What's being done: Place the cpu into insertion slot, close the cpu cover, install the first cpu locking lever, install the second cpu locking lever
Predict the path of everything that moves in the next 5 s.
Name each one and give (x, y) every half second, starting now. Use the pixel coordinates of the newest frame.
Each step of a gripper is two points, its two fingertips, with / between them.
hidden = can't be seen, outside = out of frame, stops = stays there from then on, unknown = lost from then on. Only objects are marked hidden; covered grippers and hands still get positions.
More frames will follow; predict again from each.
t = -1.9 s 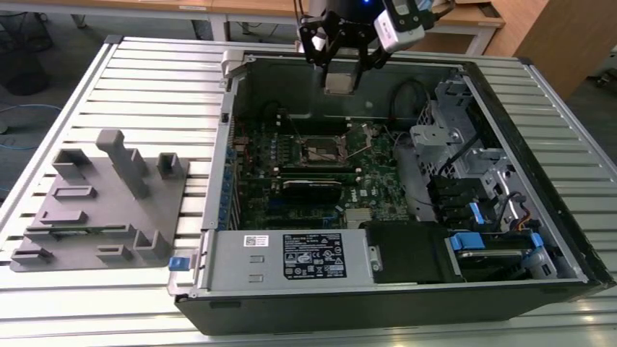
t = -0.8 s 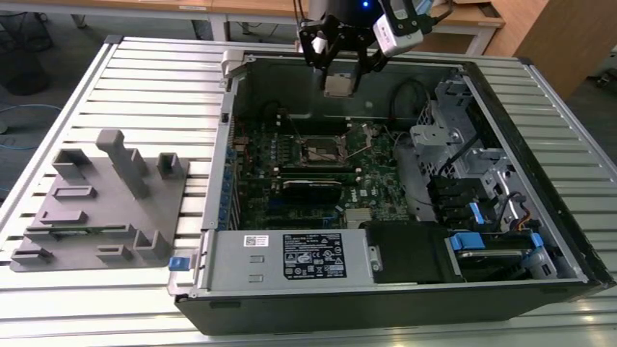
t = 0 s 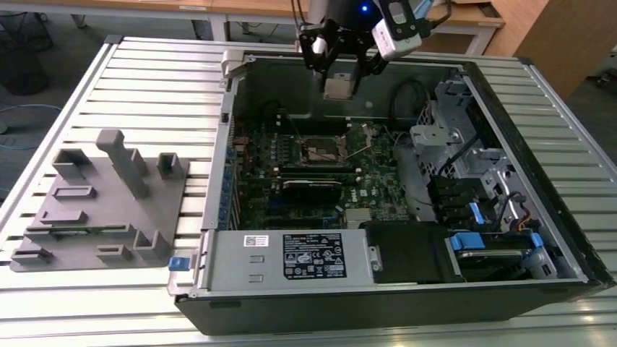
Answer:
square silver cpu: (337, 89) (336, 93) (335, 97) (335, 97) (335, 98) (335, 99) (335, 101) stops
gripper: (350, 100)/(324, 99) (349, 104)/(323, 103) (349, 108)/(323, 106) (348, 109)/(322, 108) (348, 109)/(322, 108) (348, 110)/(322, 109) (348, 112)/(322, 111) stops

